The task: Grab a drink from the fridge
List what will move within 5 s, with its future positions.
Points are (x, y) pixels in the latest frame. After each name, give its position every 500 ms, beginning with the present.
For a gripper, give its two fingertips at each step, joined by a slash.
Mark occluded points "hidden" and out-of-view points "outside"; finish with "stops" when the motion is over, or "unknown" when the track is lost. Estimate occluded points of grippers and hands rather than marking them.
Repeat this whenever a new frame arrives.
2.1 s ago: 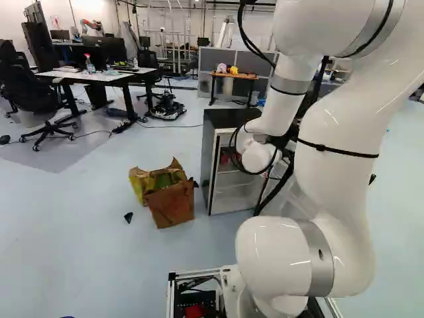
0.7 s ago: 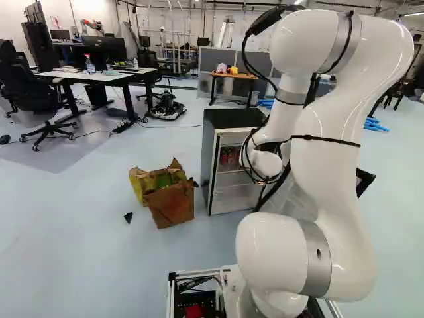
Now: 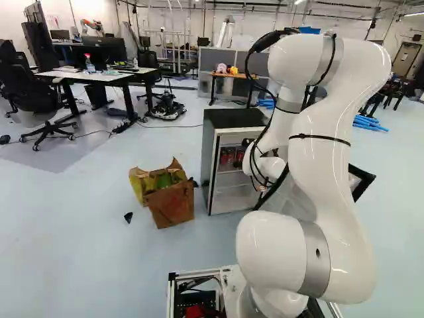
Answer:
robot's right gripper: (235, 164)/(257, 164) (232, 169)/(253, 169) (231, 173)/(252, 173) (230, 175)/(251, 175) (230, 175)/(249, 175) (229, 173)/(248, 174) (228, 170)/(247, 171) (228, 168)/(246, 167) (228, 166)/(246, 165) (228, 165)/(245, 164) (226, 165)/(242, 162)

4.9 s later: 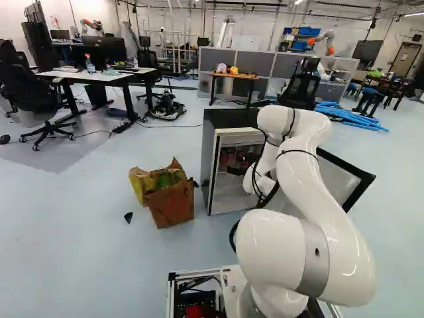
robot's right gripper: (226, 165)/(243, 162) (223, 164)/(239, 160) (222, 163)/(237, 158) (222, 162)/(236, 158) (222, 162)/(235, 158) (223, 161)/(234, 158) (223, 161)/(233, 158) (221, 160)/(231, 157) (219, 160)/(229, 157) (217, 160)/(227, 156) (217, 158)/(226, 154)

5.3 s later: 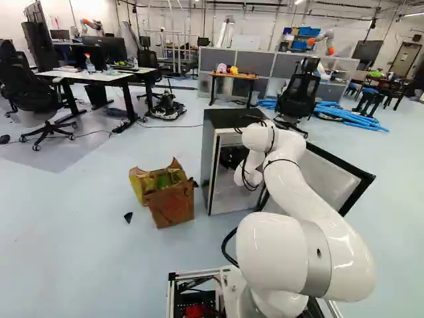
red soda can: (224, 156) (224, 156) (224, 156) (225, 156) (228, 158) (232, 160) (236, 163) (242, 164) (246, 162) (248, 158) (251, 154)
robot's right gripper: (218, 157)/(224, 155) (218, 157)/(224, 155) (219, 159)/(224, 157) (221, 159)/(226, 156) (223, 161)/(229, 159) (226, 164)/(233, 163) (230, 164)/(237, 163) (235, 163)/(242, 162) (240, 161)/(248, 161) (243, 156)/(251, 156) (244, 151)/(252, 151)

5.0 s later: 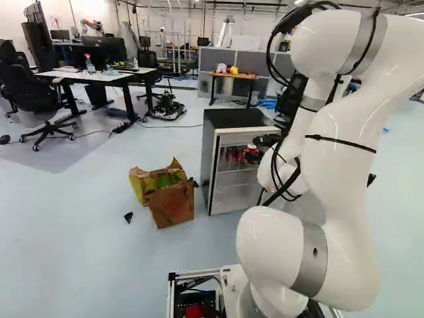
red soda can: (251, 154) (252, 152) (253, 149) (253, 144) (253, 137) (253, 128) (251, 124) (250, 120) (249, 117) stops
robot's right gripper: (244, 151)/(252, 151) (245, 148)/(254, 148) (246, 147)/(255, 146) (246, 142)/(255, 141) (246, 134)/(255, 133) (246, 126)/(254, 125) (245, 119)/(253, 117) (244, 116)/(252, 114) (243, 113)/(251, 112) stops

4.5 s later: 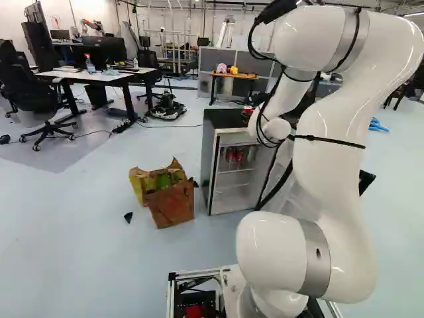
robot's right gripper: (242, 113)/(250, 111) (242, 113)/(249, 112) (243, 114)/(250, 113) (239, 114)/(255, 113) (238, 116)/(259, 114) (241, 119)/(263, 118) (250, 120)/(273, 119) (262, 120)/(287, 120) (275, 121)/(302, 123) (289, 123)/(318, 128) (302, 124)/(331, 132)

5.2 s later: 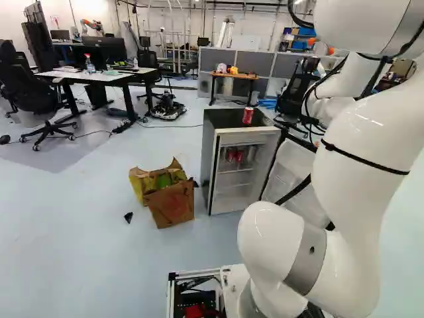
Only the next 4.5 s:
robot's right gripper: (306, 125)/(336, 134) (315, 127)/(344, 139) (321, 127)/(349, 143) (322, 132)/(348, 150) (325, 134)/(349, 152) (328, 134)/(353, 151) (327, 138)/(353, 154) (325, 140)/(351, 156) (322, 146)/(348, 161) (320, 150)/(345, 166)

